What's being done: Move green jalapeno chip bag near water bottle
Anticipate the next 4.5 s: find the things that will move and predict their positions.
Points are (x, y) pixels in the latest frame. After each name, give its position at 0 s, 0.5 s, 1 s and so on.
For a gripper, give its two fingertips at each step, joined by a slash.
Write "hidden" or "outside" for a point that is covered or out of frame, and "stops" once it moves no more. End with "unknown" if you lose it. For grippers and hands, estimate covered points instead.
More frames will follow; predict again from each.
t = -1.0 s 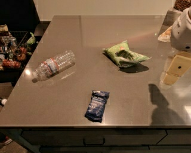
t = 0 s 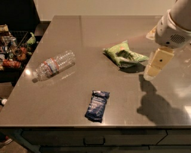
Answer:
green jalapeno chip bag: (124, 56) (124, 56) (124, 56) (124, 56) (124, 56) (122, 54) (114, 55) (103, 56) (95, 57) (91, 58)
robot gripper: (147, 79)/(147, 37) (136, 72)/(141, 37) (125, 66)/(135, 37) (122, 66)/(131, 40) (120, 66)/(128, 43) (119, 62)/(123, 52) (112, 59)/(114, 55) (103, 59)/(105, 54) (95, 60)/(97, 56) (93, 60)/(95, 56)

